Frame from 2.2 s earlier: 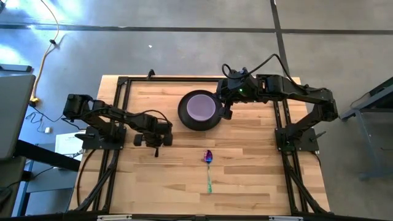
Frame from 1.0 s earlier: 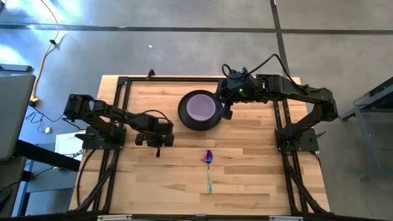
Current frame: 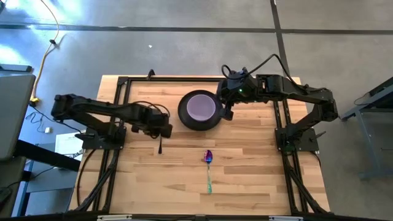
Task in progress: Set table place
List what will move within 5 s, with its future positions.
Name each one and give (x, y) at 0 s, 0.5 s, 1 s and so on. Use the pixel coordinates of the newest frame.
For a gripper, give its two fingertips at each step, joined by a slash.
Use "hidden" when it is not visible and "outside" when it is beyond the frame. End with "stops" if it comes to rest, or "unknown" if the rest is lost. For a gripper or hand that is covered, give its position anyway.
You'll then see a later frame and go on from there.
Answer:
purple bowl: (201, 107) (201, 107) (201, 107) (201, 107) (201, 107) (201, 107) (201, 107) (201, 107) (201, 107) (201, 108) (199, 116)
robot's right gripper: (214, 97)/(214, 97) (222, 113)/(222, 113) (215, 130)/(215, 129) (212, 130)/(212, 130) (210, 130)/(210, 128) (203, 133)/(202, 129) (201, 133)/(201, 129) (200, 133)/(200, 129) (199, 131)/(199, 128) (199, 131)/(199, 130) (198, 140)/(198, 140)

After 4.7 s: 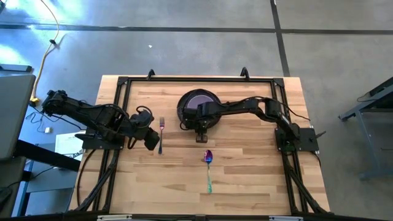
black plate: (199, 110) (196, 123) (195, 124) (194, 126) stops
purple bowl: (201, 109) (198, 122) (197, 123) stops
robot's left gripper: (158, 134)/(158, 134) (158, 134)/(158, 134) (157, 134)/(158, 135) (157, 134)/(158, 135) (157, 134)/(157, 135) (157, 135)/(157, 135) (157, 137)/(157, 137) (159, 142)/(159, 142) stops
robot's right gripper: (198, 132)/(198, 132) (198, 145)/(198, 145) (197, 152)/(197, 152) (197, 153)/(197, 150) (197, 151)/(197, 148) (209, 153)/(211, 149) (210, 164)/(213, 163) (208, 173)/(211, 172) (206, 170)/(210, 169) stops

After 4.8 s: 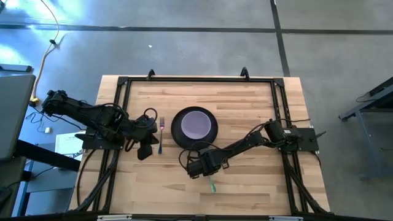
iridescent spoon: (208, 171) (206, 170) (205, 157) (204, 141) (204, 131) (208, 129) (208, 131) (216, 118) (221, 120) (222, 125) (221, 130)
robot's right gripper: (208, 171)/(208, 171) (207, 169)/(207, 169) (211, 161)/(211, 161) (204, 142)/(204, 142) (206, 129)/(206, 129) (207, 129)/(207, 129) (207, 131)/(207, 131) (213, 117)/(213, 117) (218, 117)/(218, 117) (234, 133)/(234, 133) (217, 129)/(217, 129)

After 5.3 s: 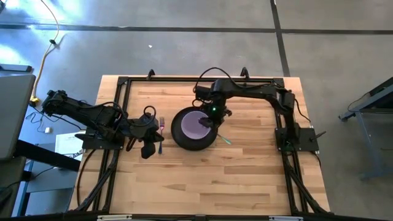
iridescent spoon: (214, 133) (209, 131) (208, 131) (208, 131) (203, 131) stops
robot's left gripper: (164, 139)/(164, 140) (164, 139)/(164, 140) (164, 139)/(164, 140) (164, 139)/(164, 140) (164, 139)/(164, 140) (164, 140)/(164, 140) (165, 135)/(165, 135) (156, 122)/(156, 122) (142, 118)/(142, 118) (131, 121)/(131, 121) (141, 126)/(141, 127)
robot's right gripper: (213, 132)/(213, 132) (206, 130)/(206, 130) (206, 131)/(206, 131) (206, 130)/(206, 130) (205, 131)/(207, 130) (210, 121)/(211, 121) (212, 97)/(212, 97) (226, 103)/(226, 103) (245, 125)/(245, 125) (257, 127)/(257, 127) (257, 132)/(257, 132)

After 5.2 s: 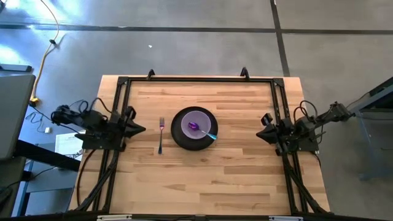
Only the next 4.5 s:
robot's left gripper: (145, 130)/(145, 130) (153, 136)/(153, 136) stops
robot's right gripper: (257, 135)/(257, 135) (251, 139)/(251, 139) (248, 140)/(248, 140) stops

